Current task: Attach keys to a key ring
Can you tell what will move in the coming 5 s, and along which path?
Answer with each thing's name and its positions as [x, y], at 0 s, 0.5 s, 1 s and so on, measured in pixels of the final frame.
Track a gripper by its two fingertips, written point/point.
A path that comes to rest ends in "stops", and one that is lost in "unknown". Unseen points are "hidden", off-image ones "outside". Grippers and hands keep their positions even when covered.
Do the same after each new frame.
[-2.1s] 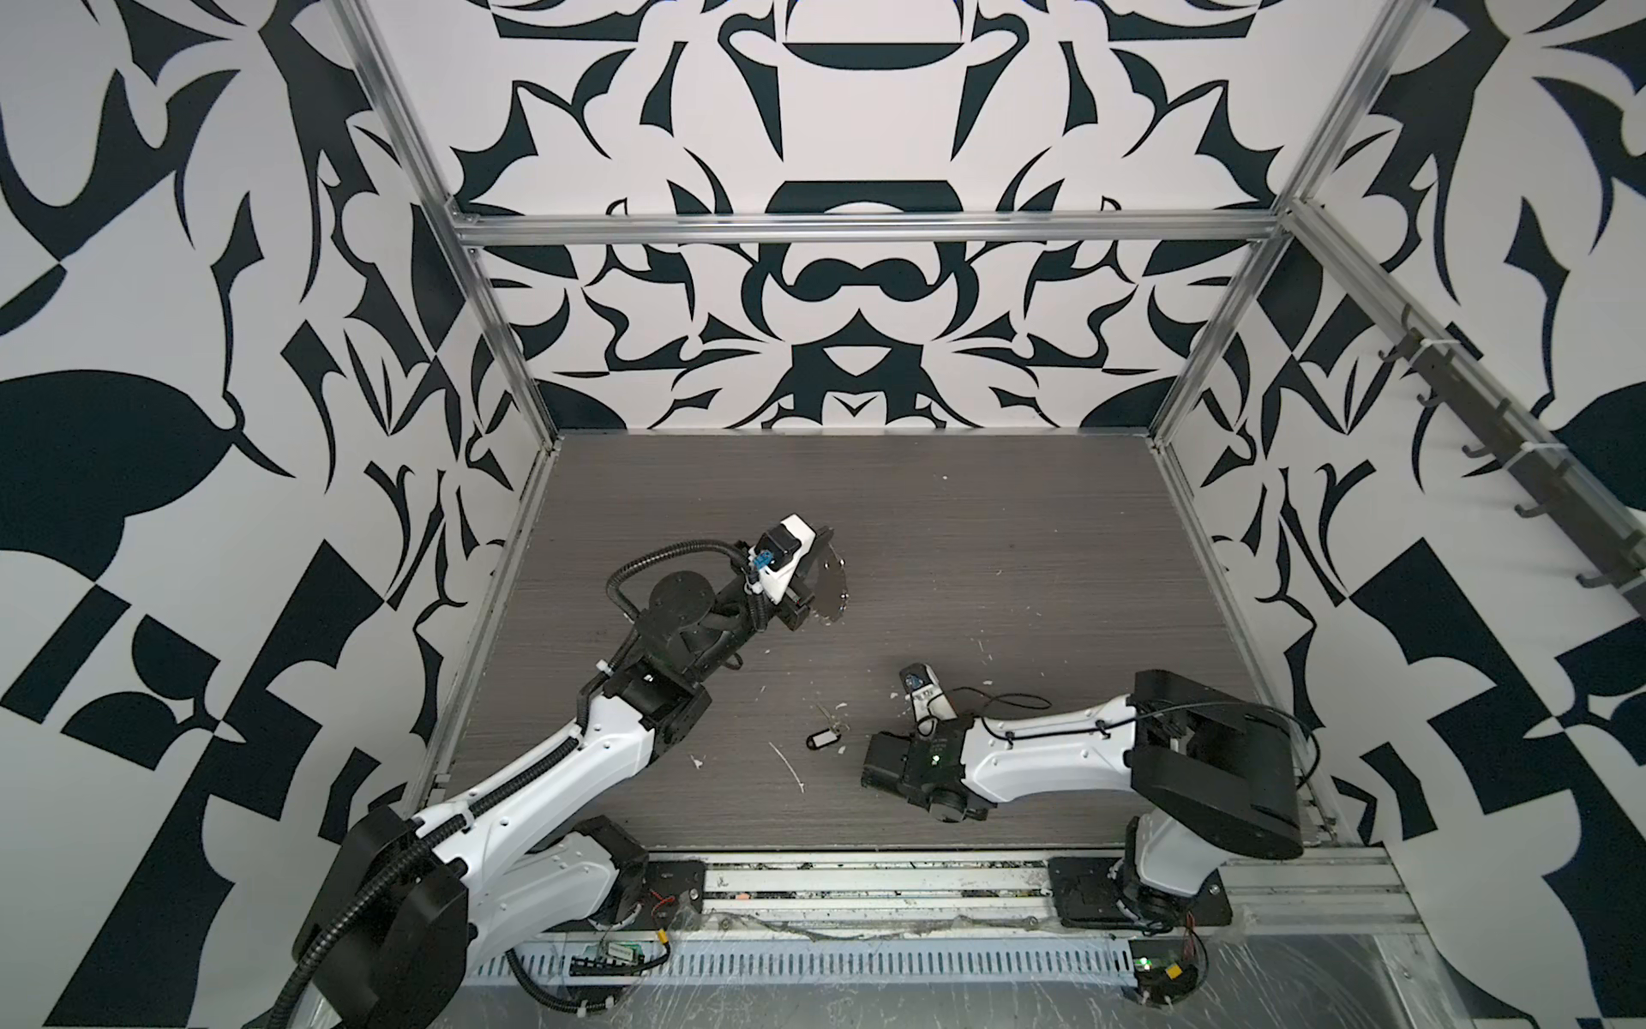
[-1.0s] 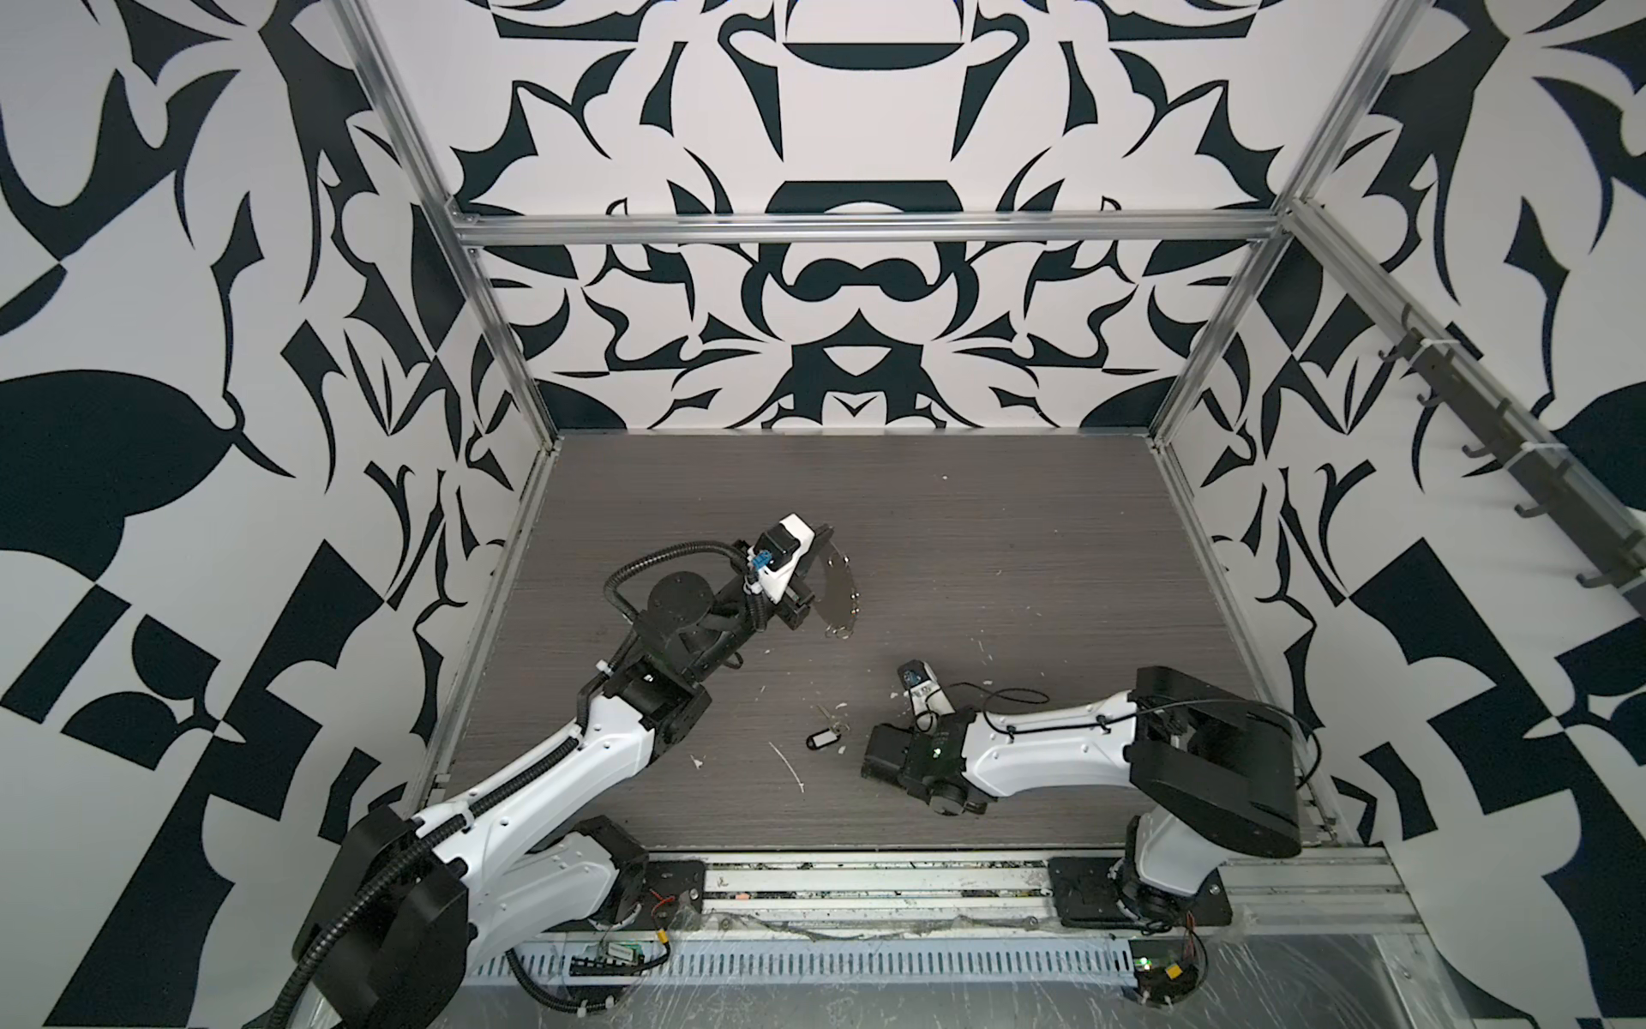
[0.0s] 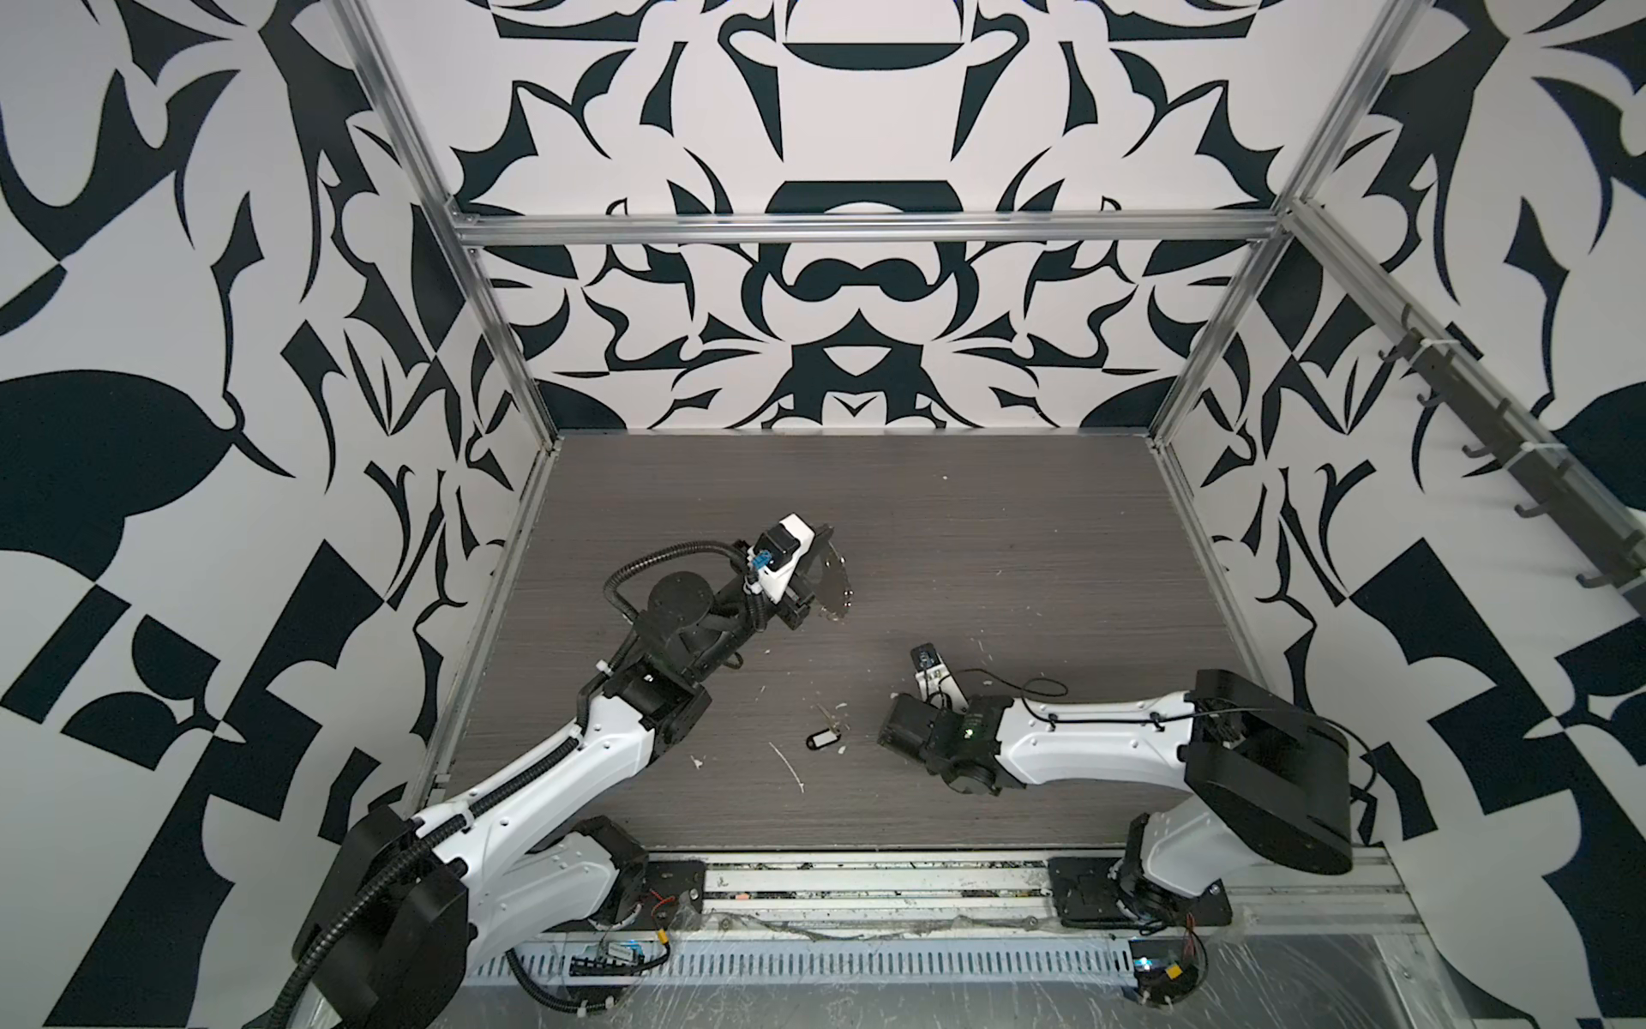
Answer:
metal plate with key rings: [828, 574] [831, 583] [836, 585] [848, 600] [860, 615] [868, 620] [876, 647] [893, 671] [895, 666] [893, 658] [891, 650]
key with red tag: hidden hidden [910, 669] [920, 659] [930, 650] [935, 617] [927, 621] [939, 625] [933, 643] stops
robot's left gripper: [827, 529]/[827, 529] [828, 530]/[828, 530] [837, 538]/[837, 538] [863, 563]/[863, 563] [868, 576]/[868, 576] [875, 584]/[875, 584] [884, 602]/[884, 602] [904, 627]/[904, 627] stops
robot's right gripper: [950, 717]/[955, 715] [950, 710]/[950, 710] [913, 655]/[913, 655] [926, 638]/[926, 638] [944, 635]/[944, 635] [945, 606]/[945, 606] [934, 605]/[934, 605] [951, 613]/[951, 613] [948, 628]/[948, 628] [933, 638]/[933, 638] [928, 638]/[928, 638]

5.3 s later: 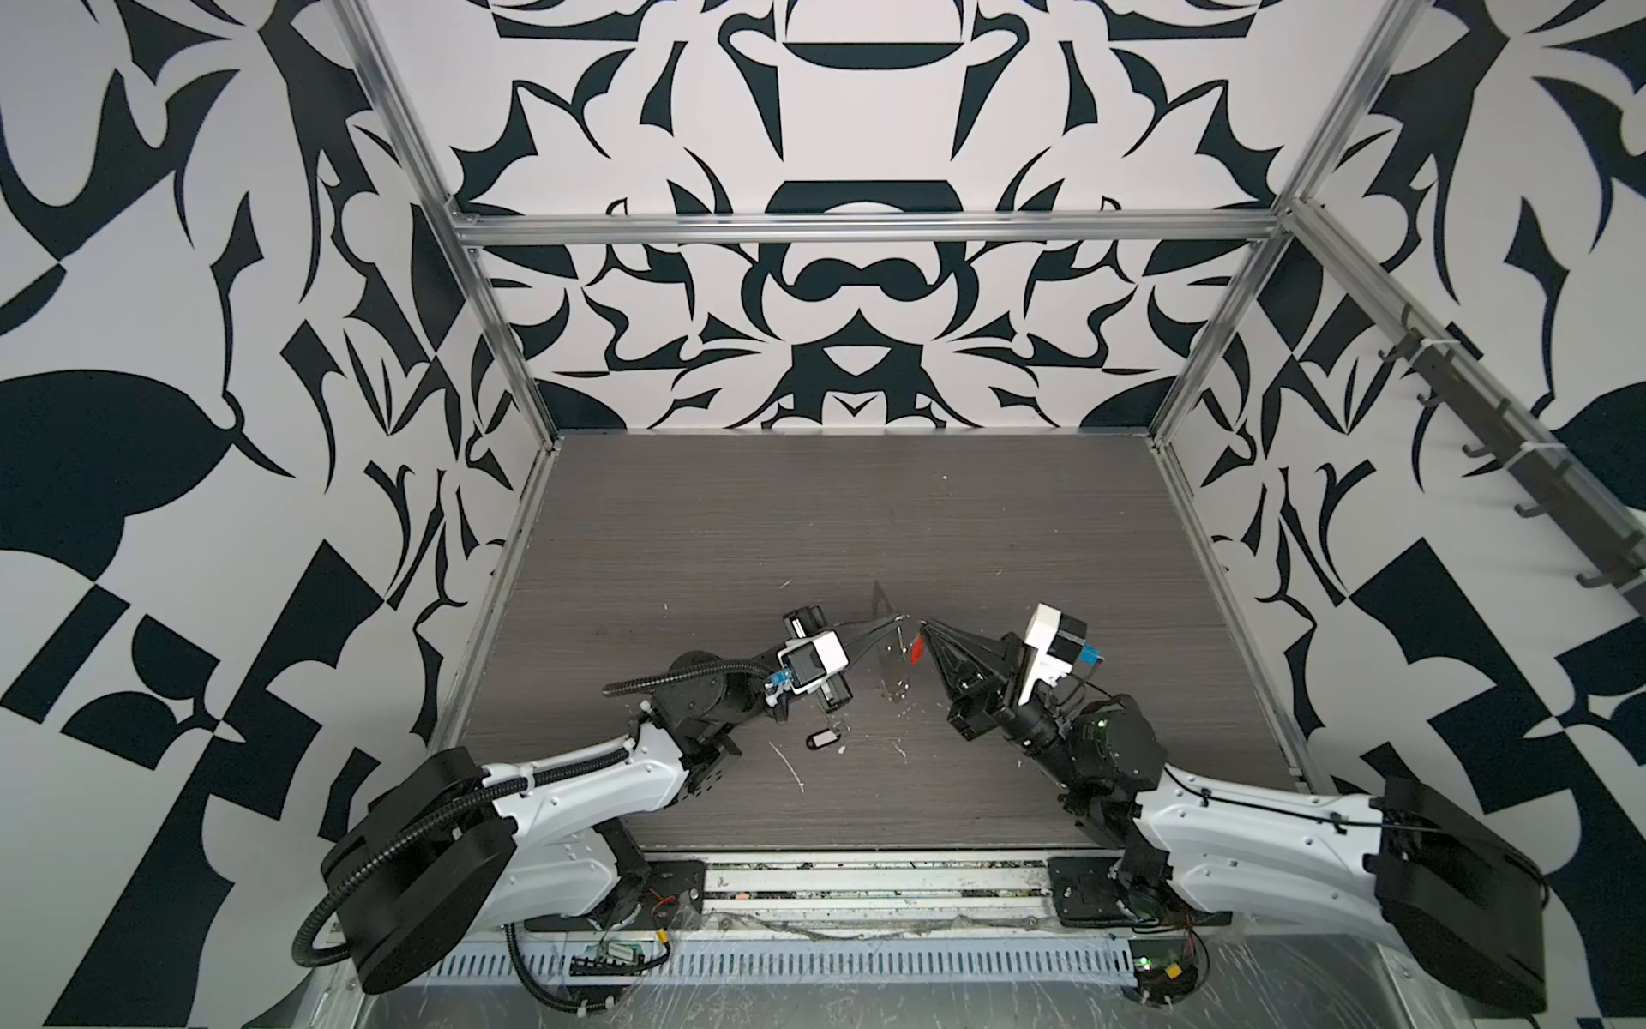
key with red tag: [918, 643] [915, 639] [912, 635] [910, 633] [908, 633] [901, 624] [893, 615] [883, 615] [880, 615] [882, 620] [888, 630]
robot's left gripper: [899, 617]/[899, 617] [897, 614]/[897, 614] [897, 614]/[897, 614] [899, 615]/[899, 615] [898, 622]/[898, 622] [890, 609]/[890, 609] [876, 595]/[876, 595] stops
robot's right gripper: [929, 627]/[929, 627] [922, 616]/[922, 616] [921, 618]/[921, 618] [922, 617]/[922, 617] [922, 611]/[922, 611] [912, 607]/[912, 607] [900, 596]/[900, 596] [893, 595]/[893, 595] [897, 591]/[897, 591] [895, 592]/[895, 592] [918, 598]/[928, 591]

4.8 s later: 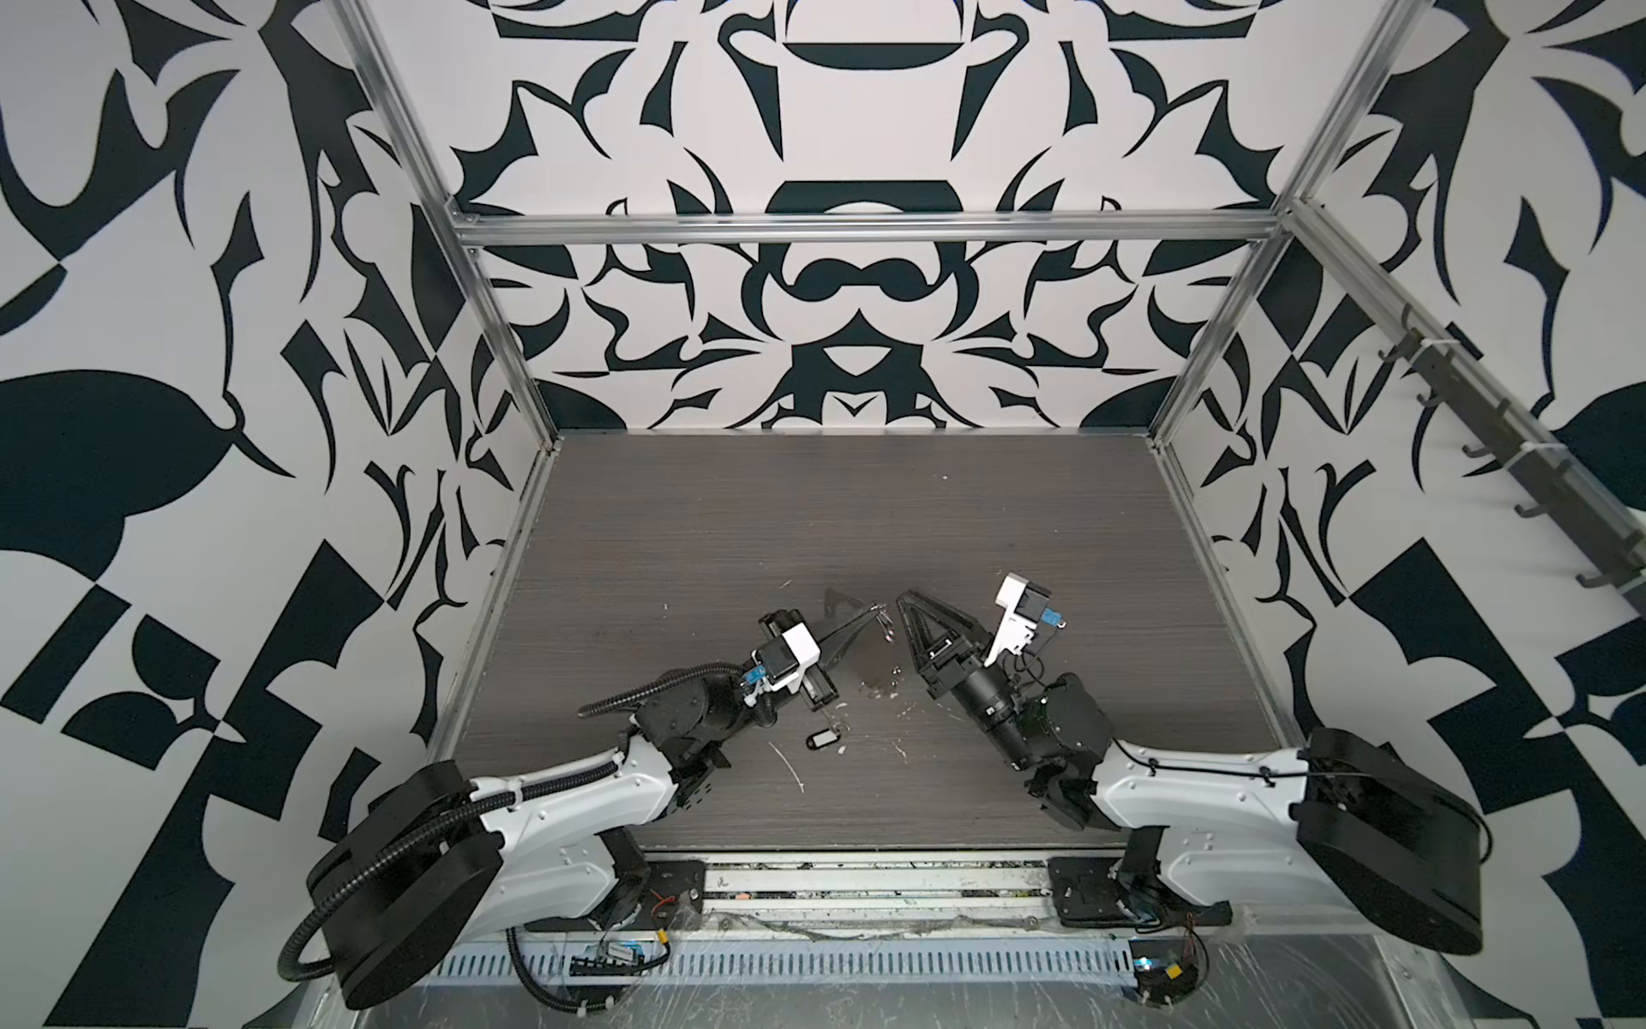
metal plate with key rings: [867, 643] [870, 648] [876, 658] [885, 672] [897, 682] stops
key with red tag: [885, 628] [893, 634] [900, 642] [905, 651] [910, 661] stops
robot's left gripper: [873, 606]/[873, 606] [874, 607]/[874, 607] [895, 622]/[895, 622] [904, 631]/[904, 631] [907, 636]/[907, 636] stops
robot's right gripper: [903, 596]/[910, 592] [922, 620]/[941, 601] [893, 657]/[910, 632] [904, 644]/[921, 624] [905, 653]/[920, 631] [914, 654]/[925, 636] [918, 660]/[928, 643] [921, 661]/[925, 654] [924, 661]/[925, 659] [916, 654]/[917, 652] [915, 645]/[916, 644]

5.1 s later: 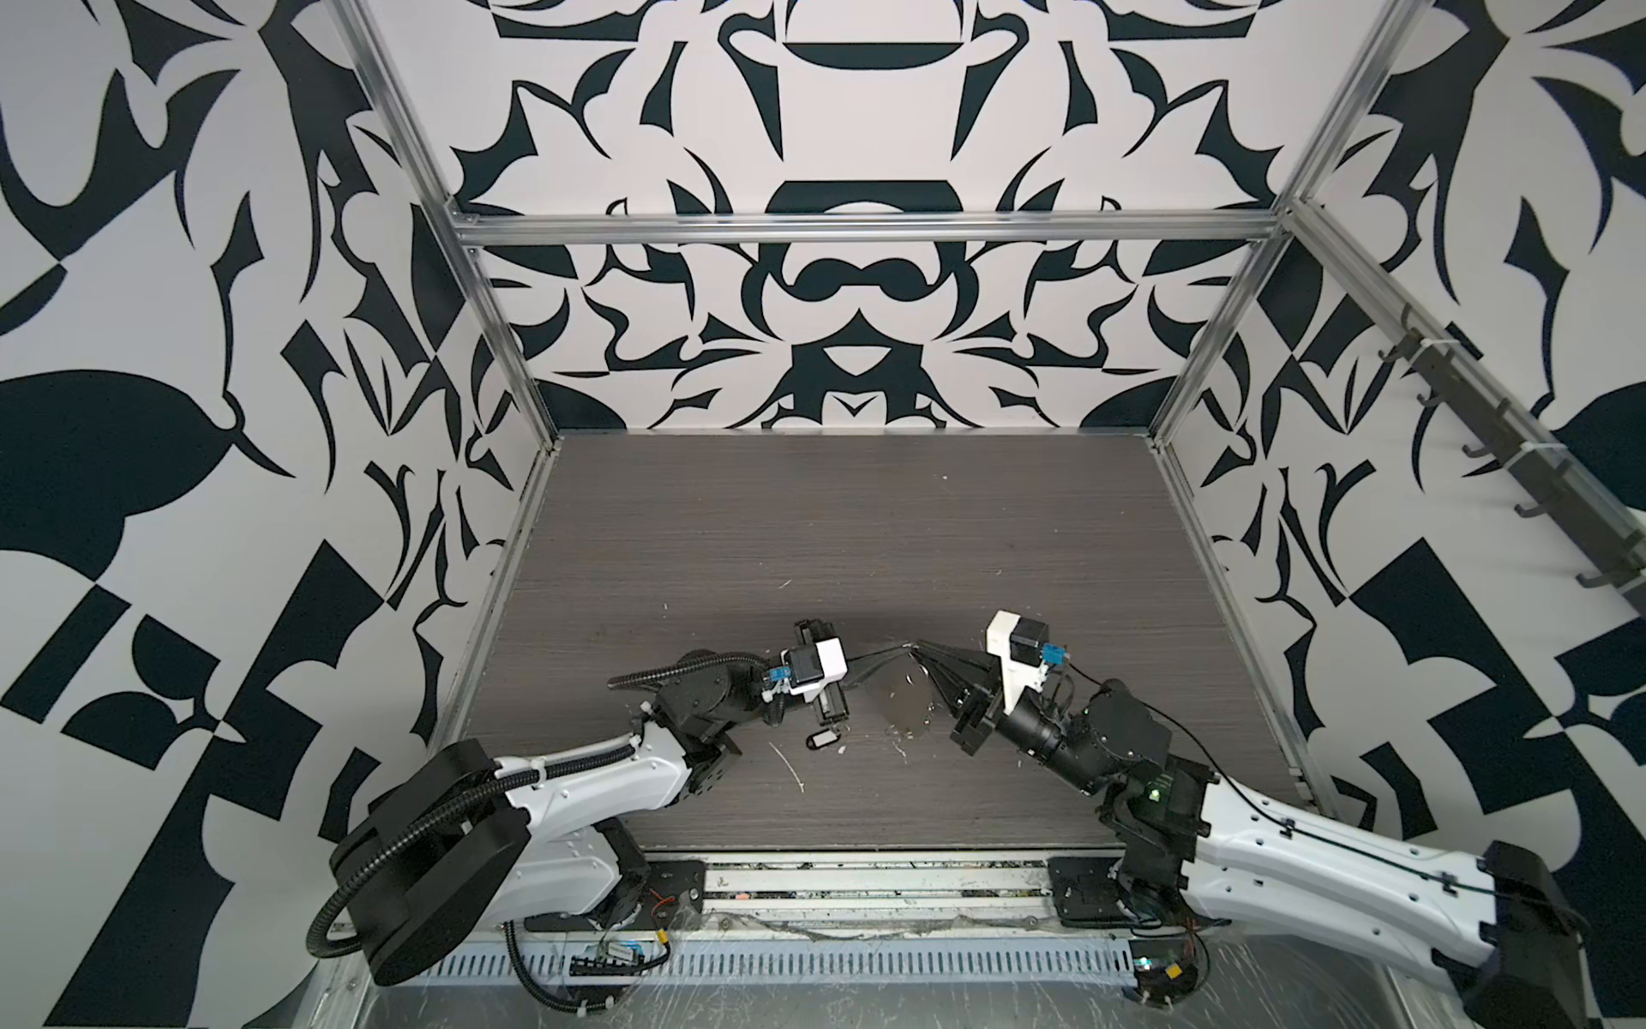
metal plate with key rings: [903, 689] [885, 689] [895, 671] [945, 670] [938, 675] [948, 686] [960, 679] [953, 689] [949, 700] [951, 684] [949, 681]
key with red tag: [916, 669] [913, 666] [912, 665] [958, 658] [963, 655] [974, 651] stops
robot's left gripper: [908, 646]/[908, 646] [905, 644]/[905, 644] [900, 635]/[904, 647] [898, 624]/[912, 667] [915, 604]/[927, 641] [939, 588]/[950, 625] [944, 606]/[951, 648] [951, 616]/[955, 658] [960, 632]/[962, 673] [958, 626]/[961, 665] [958, 634]/[959, 656]
robot's right gripper: [915, 645]/[916, 643] [907, 644]/[907, 643] [914, 635]/[914, 635] [954, 632]/[955, 631] [959, 627]/[960, 627] [973, 628]/[974, 628] [978, 634]/[979, 633] stops

